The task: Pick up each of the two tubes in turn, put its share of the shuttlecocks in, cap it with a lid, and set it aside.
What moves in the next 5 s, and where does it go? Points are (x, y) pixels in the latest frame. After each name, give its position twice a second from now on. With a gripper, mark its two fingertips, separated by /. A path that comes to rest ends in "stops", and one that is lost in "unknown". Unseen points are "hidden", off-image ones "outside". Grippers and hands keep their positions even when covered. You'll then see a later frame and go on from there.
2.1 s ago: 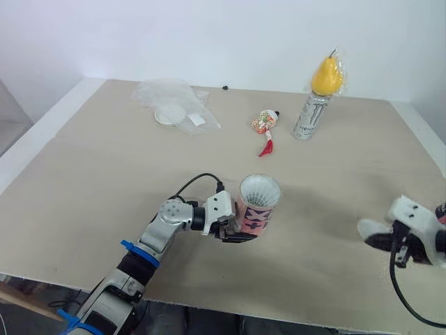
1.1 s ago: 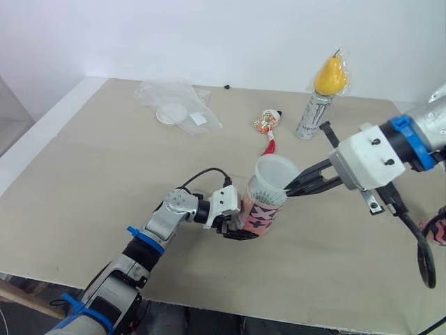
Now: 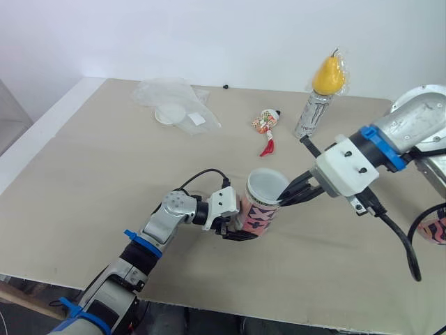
pink patterned shuttlecock tube: (261, 206) (261, 206) (261, 205) (261, 204) (260, 205) (258, 206) (258, 207) (256, 207) (254, 208) stops
translucent white round lid: (268, 186) (269, 188) (267, 188) (266, 188) (265, 188) (263, 190) (263, 191) (261, 191) (259, 191) stops
left gripper: (258, 236)/(256, 208) (258, 236)/(256, 208) (258, 236)/(255, 208) (257, 236)/(255, 208) (257, 236)/(255, 208) (256, 236)/(254, 208) (255, 237)/(253, 209) (253, 238)/(251, 208) (250, 240)/(248, 208) (247, 241)/(246, 207) (222, 242)/(219, 211)
right gripper: (279, 204)/(277, 200) (279, 208)/(277, 204) (283, 211)/(267, 181) (266, 184)/(261, 164) (256, 182)/(255, 178) (254, 187)/(253, 183) (255, 190)/(254, 186) (262, 205)/(264, 193) (269, 220)/(275, 200) (275, 235)/(285, 207) (253, 250)/(260, 218)

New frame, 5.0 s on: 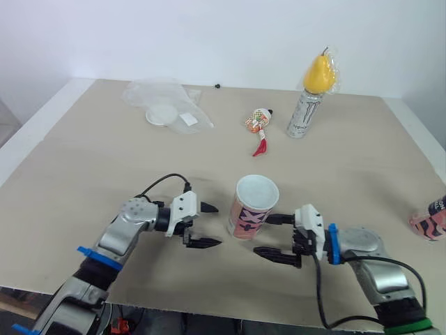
pink patterned shuttlecock tube: (252, 208) (247, 209) (242, 208) (230, 207) (243, 208) (302, 198) (362, 188) (389, 192) (396, 207) (393, 197) (390, 192)
translucent white round lid: (257, 192) (252, 194) (245, 193) (233, 190) (248, 193) (313, 181) (378, 169) (411, 173) (422, 189) (421, 177) (414, 173)
left gripper: (222, 242)/(219, 211) (221, 238)/(215, 206) (219, 238)/(213, 207) (216, 240)/(212, 207) (214, 240)/(210, 207) (220, 241)/(216, 208) (226, 243)/(222, 208) (230, 238)/(225, 203) (234, 228)/(227, 194) stops
right gripper: (253, 250)/(260, 218) (238, 245)/(246, 214) (224, 240)/(235, 211) (214, 236)/(224, 209) (225, 233)/(236, 208) (276, 217)/(293, 200) (327, 202)/(349, 193) (348, 204)/(373, 197) (350, 218)/(375, 210) (348, 207)/(373, 199) (346, 203)/(372, 196)

